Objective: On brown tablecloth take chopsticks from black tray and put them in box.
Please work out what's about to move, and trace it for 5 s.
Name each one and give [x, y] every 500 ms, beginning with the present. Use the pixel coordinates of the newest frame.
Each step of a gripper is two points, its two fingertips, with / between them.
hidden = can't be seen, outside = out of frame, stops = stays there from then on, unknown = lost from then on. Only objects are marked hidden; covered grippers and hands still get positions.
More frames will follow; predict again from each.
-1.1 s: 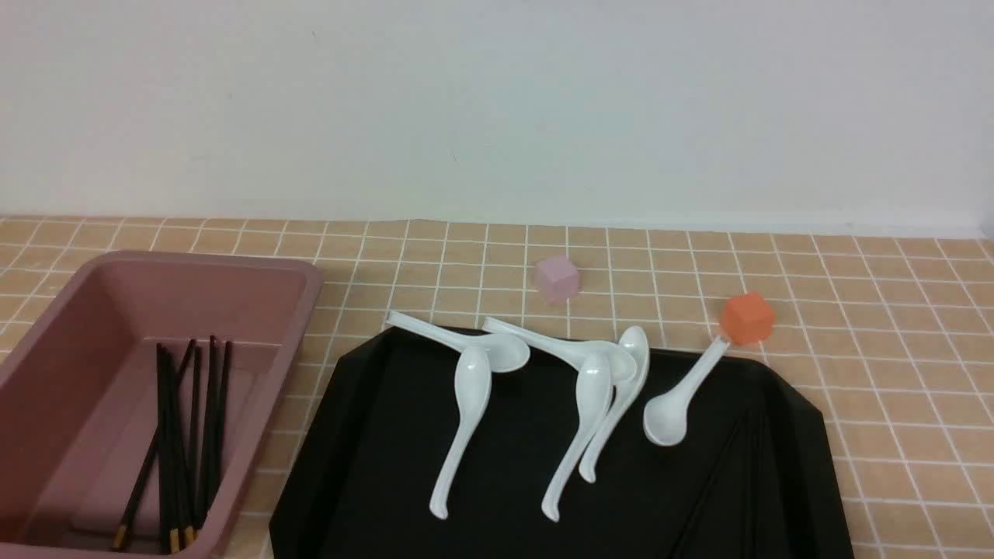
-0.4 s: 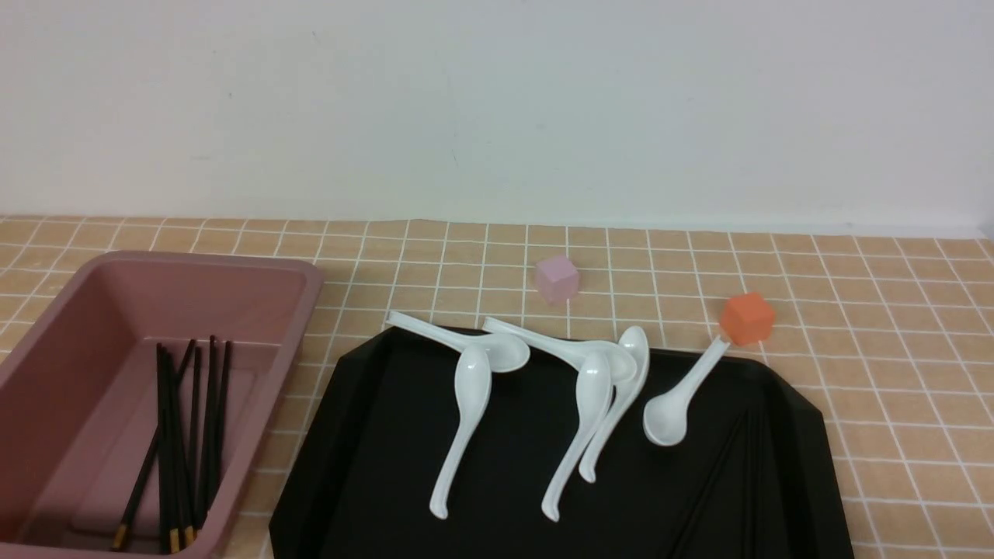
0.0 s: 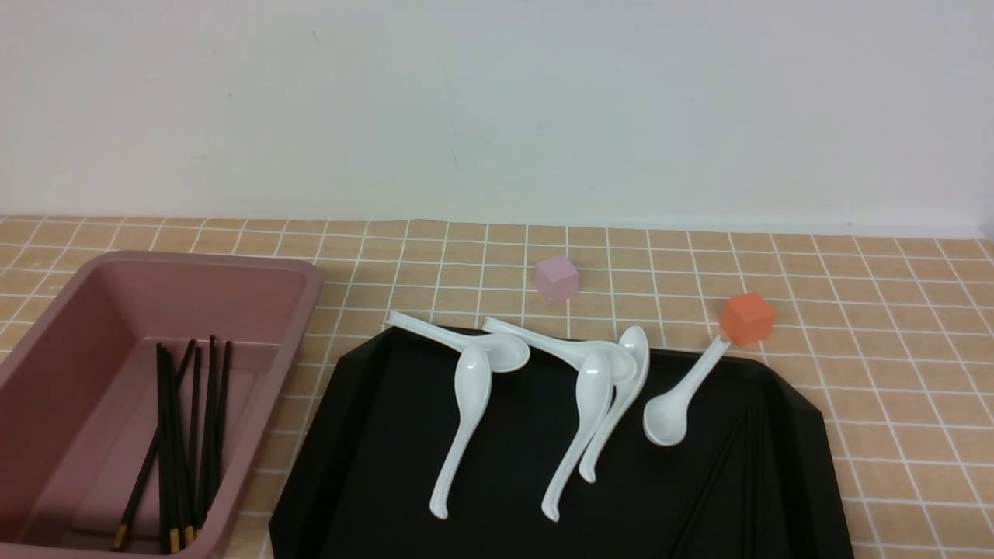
black chopsticks with gold ends: [704, 500] [704, 500] [704, 500] [704, 500] [704, 500] [704, 500] hidden hidden hidden [298, 285] [191, 411]
white soup spoon: [683, 394] [683, 394] [683, 394] [683, 394] hidden hidden hidden hidden [663, 393] stops
robot's right gripper: outside outside outside outside outside [633, 554]/outside outside outside [689, 552]/[713, 557] [266, 389]/[289, 389] [140, 443]/[174, 436]

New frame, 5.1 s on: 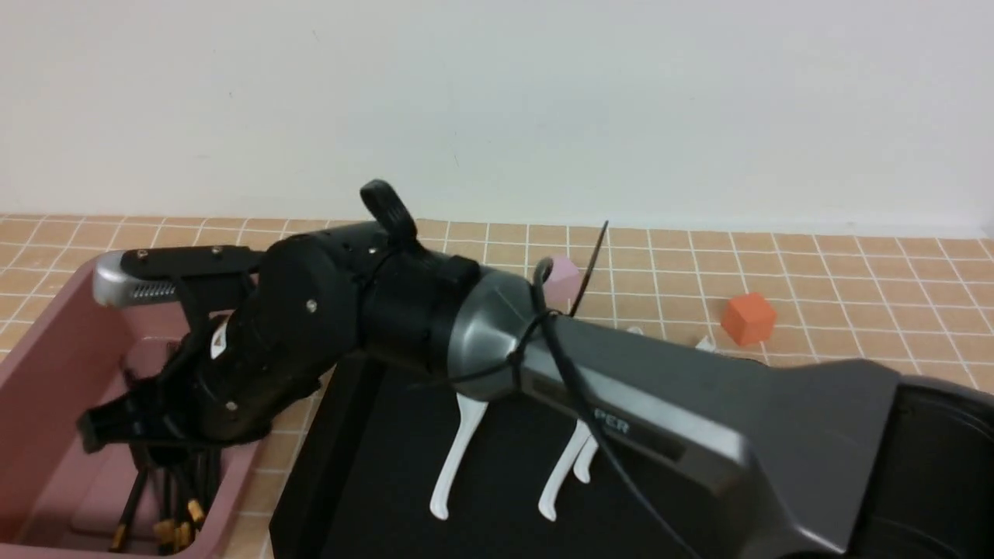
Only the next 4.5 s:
robot's right gripper: [137, 454]/[185, 443] [325, 320]/[330, 318] [699, 313]/[699, 313] [814, 523]/[815, 522] outside outside outside outside stops

